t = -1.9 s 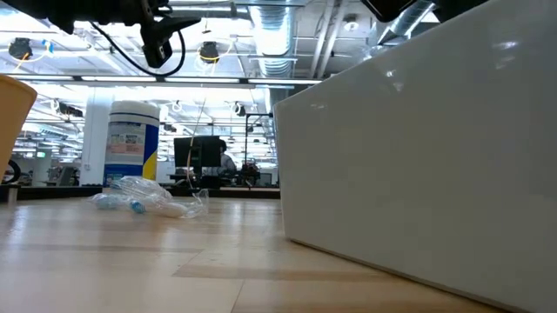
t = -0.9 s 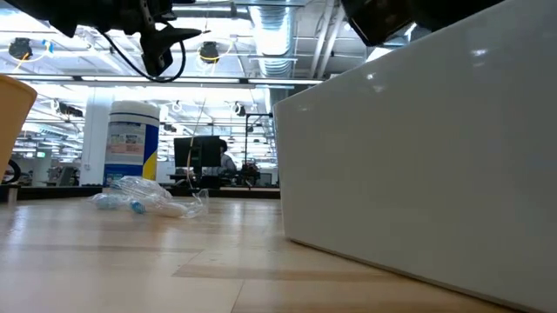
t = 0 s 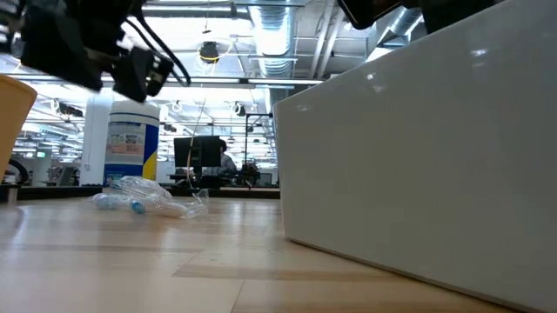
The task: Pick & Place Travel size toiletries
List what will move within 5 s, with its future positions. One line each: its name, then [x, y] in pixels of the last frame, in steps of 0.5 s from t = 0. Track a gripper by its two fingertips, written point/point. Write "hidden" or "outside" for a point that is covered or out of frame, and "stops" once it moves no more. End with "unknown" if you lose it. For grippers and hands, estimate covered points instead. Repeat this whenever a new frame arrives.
wrapped blue and white toothbrush: [142, 205] [142, 205] [142, 205] [112, 205] [95, 205] stops
wrapped red and white toothbrush: [152, 196] [152, 196] [154, 198] [147, 199] [159, 134] [162, 24] hidden hidden hidden hidden hidden
robot's left gripper: [144, 97]/[105, 85] [164, 140]/[119, 141] [170, 202]/[126, 210] [161, 212]/[140, 217] [188, 142]/[181, 143] outside outside outside outside outside outside
robot's right gripper: [441, 85]/[458, 121] [431, 81]/[451, 120] [426, 77]/[447, 119] [421, 75]/[445, 118] [393, 55]/[420, 103] outside/[267, 27] outside outside outside outside outside

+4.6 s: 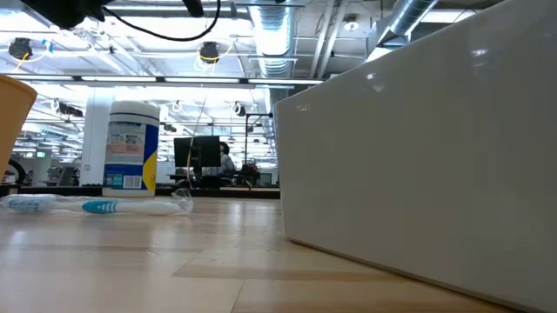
wrapped blue and white toothbrush: [96, 205] [96, 205] [96, 205] [96, 205] [96, 205] [96, 205] [96, 205] [104, 203] [146, 124] [164, 9] [172, 3]
robot's left gripper: outside outside [226, 4]/outside [221, 29]/outside [202, 73]/[183, 38] [146, 144]/[114, 130] [121, 211]/[83, 217] [112, 211]/[109, 211] [156, 132]/[155, 131] outside outside
robot's right gripper: outside outside outside [486, 34]/[487, 43] [478, 15]/[480, 55] [465, 3]/[472, 74] [460, 14]/[467, 71] [436, 24]/[447, 70] outside outside outside

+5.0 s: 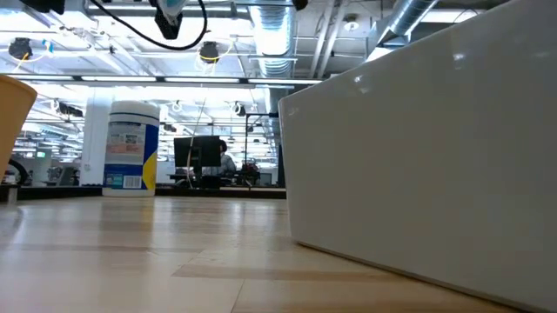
wrapped blue and white toothbrush: [172, 3] [182, 5] [212, 10] [275, 23] hidden [461, 9] [431, 29] hidden hidden hidden hidden
robot's left gripper: outside outside outside [216, 10]/outside [213, 23]/outside [213, 23]/outside [212, 28]/outside [206, 13]/outside outside outside outside
robot's right gripper: outside outside outside [254, 0]/[255, 2] outside [382, 6]/[383, 9] [402, 59]/[404, 63] [404, 5]/[418, 73] outside outside outside

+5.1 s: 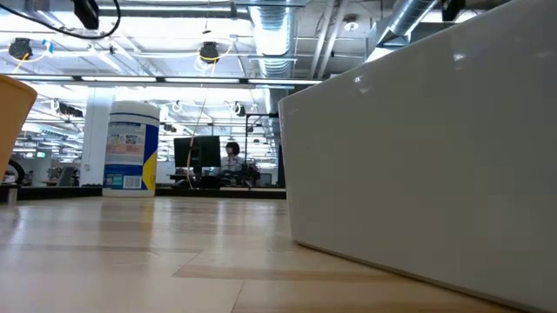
robot's left gripper: outside [139, 8]/[138, 8] [146, 52]/[146, 52] [146, 60]/[146, 59] stops
robot's right gripper: outside outside [449, 18]/[449, 18] [446, 40]/[446, 40] [443, 56]/[443, 56] [441, 66]/[441, 66] stops

